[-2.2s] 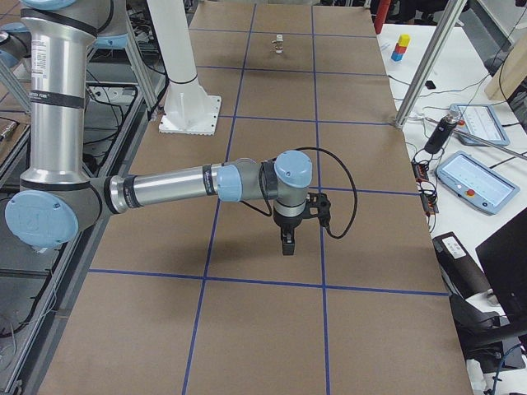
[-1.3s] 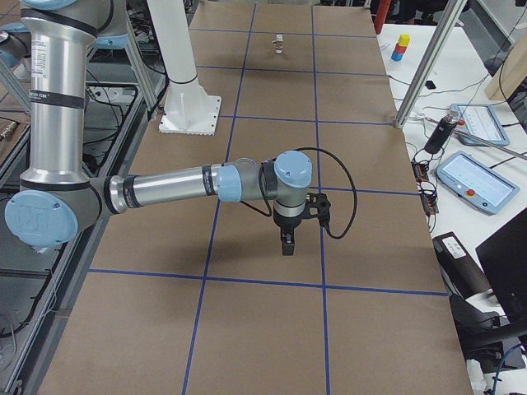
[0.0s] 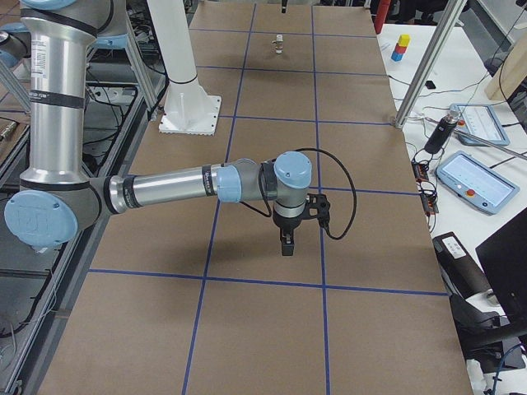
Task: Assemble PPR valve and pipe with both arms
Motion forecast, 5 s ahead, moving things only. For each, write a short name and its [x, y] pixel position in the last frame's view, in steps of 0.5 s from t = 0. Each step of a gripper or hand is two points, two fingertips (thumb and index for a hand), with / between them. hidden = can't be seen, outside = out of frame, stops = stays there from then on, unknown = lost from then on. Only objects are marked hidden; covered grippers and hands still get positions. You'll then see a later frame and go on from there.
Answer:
white PPR valve: [278, 44] [278, 44] [278, 44] [278, 44] [278, 44] [278, 44] [281, 54] [283, 64] [286, 74] [289, 89] [293, 105]
hand on the right: outside outside outside outside outside outside outside outside [148, 68]/[154, 77] [126, 109]/[136, 122] [102, 154]/[115, 171]
robot's left gripper: [281, 9]/[280, 15] [279, 23]/[279, 30] [278, 31]/[277, 39] [277, 33]/[276, 41] [276, 35]/[276, 42] [276, 37]/[276, 42] [275, 40]/[275, 43] [282, 44]/[283, 47] [283, 65]/[284, 69] [292, 86]/[293, 90] [291, 98]/[293, 102]

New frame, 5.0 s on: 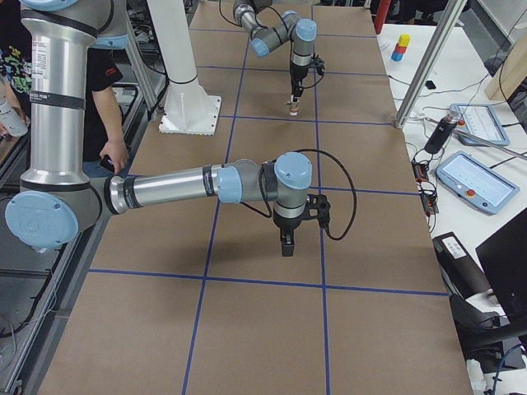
hand on the right: [101, 156]/[114, 173] [85, 198]/[101, 212] [70, 239]/[88, 250] outside outside outside outside outside outside outside outside
robot's left gripper: [291, 98]/[293, 103] [290, 102]/[291, 107] [288, 104]/[290, 109] [288, 104]/[289, 109] [287, 105]/[288, 110] [287, 101]/[289, 111] [281, 86]/[283, 97] [276, 67]/[276, 76] [279, 62]/[279, 71] stops
robot's right gripper: [284, 226]/[286, 252] [284, 226]/[286, 252] [284, 226]/[286, 252] [284, 226]/[286, 252] [284, 226]/[286, 252] [283, 226]/[286, 252] [285, 217]/[286, 243] [277, 189]/[278, 211] [263, 177]/[263, 198] [253, 173]/[253, 192] [247, 177]/[246, 194]

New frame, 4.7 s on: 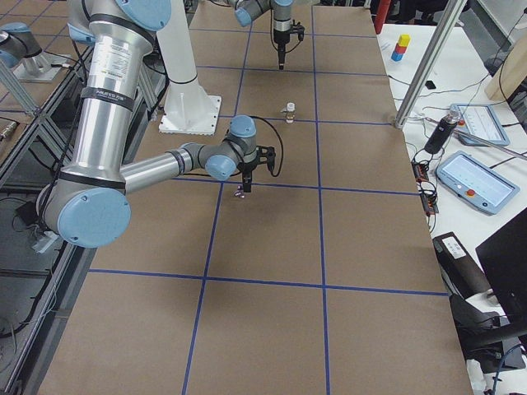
small metal pipe fitting: [240, 193] [240, 193] [240, 193] [240, 193] [240, 193] [240, 192] [244, 186] [263, 162] [275, 140] [284, 118] [291, 100]
robot's left gripper: [279, 62]/[279, 71] [279, 62]/[279, 71] [279, 62]/[279, 72] [279, 62]/[279, 72] [278, 63]/[279, 73] [278, 64]/[279, 73] [279, 63]/[280, 72] [280, 59]/[279, 69] [282, 55]/[280, 65] [283, 49]/[280, 58] [283, 47]/[281, 55]
robot's right gripper: [249, 174]/[249, 192] [246, 179]/[245, 196] [244, 183]/[243, 199] [242, 184]/[242, 198] [242, 184]/[241, 197] [241, 189]/[241, 195] [244, 184]/[244, 189] [264, 163]/[263, 168] [284, 126]/[282, 130] [292, 106]/[289, 109] [293, 100]/[291, 103]

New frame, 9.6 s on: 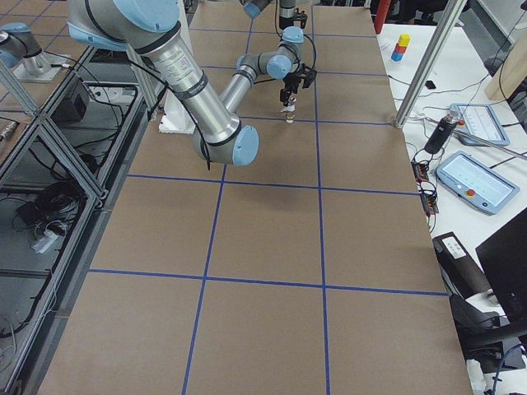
robot's left gripper: [284, 47]/[281, 55] [284, 46]/[281, 55] [286, 41]/[283, 49] [287, 23]/[284, 31] [284, 7]/[281, 15] outside/[279, 4] outside/[280, 2] outside stops
robot's right gripper: [294, 95]/[285, 107] [293, 96]/[284, 108] [287, 117]/[280, 132] [287, 153]/[284, 170] [283, 200]/[282, 222] [280, 234]/[281, 261] [278, 240]/[278, 267] [279, 242]/[278, 269] [280, 242]/[280, 270] [280, 238]/[281, 265] [278, 238]/[279, 265]

